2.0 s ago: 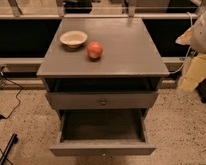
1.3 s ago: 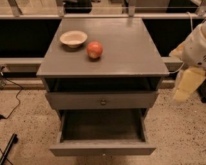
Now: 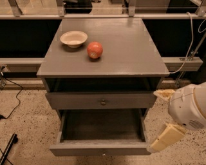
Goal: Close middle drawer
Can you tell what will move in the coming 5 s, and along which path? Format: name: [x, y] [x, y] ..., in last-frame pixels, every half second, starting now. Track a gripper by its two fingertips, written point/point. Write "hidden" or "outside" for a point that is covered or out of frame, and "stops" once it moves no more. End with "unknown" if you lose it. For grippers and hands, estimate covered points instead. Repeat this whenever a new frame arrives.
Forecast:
robot gripper: [154, 93]/[149, 150] [153, 95]/[147, 151] [154, 114]/[144, 163] [155, 116]/[144, 163] [153, 120]/[141, 164] [145, 125]/[139, 164] [143, 126]/[138, 164] [136, 130]/[136, 164] [131, 136]/[135, 164] [129, 148]/[130, 160] [128, 151]/[128, 154]

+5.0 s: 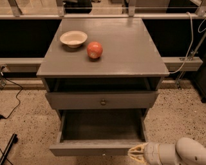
gray drawer with small knob: [103, 131] [103, 131] [103, 131] [103, 131] [103, 130] [103, 127] [103, 126] [103, 122] [103, 118] [103, 113] [103, 110]
robot gripper: [128, 151]/[128, 154] [128, 154]/[128, 156] [129, 158]/[129, 160] [129, 160]/[129, 162] [128, 156]/[128, 158] [126, 149]/[126, 151] [124, 146]/[124, 148] [122, 141]/[122, 143] [119, 134]/[119, 136] [117, 127]/[117, 129] [117, 123]/[117, 125]

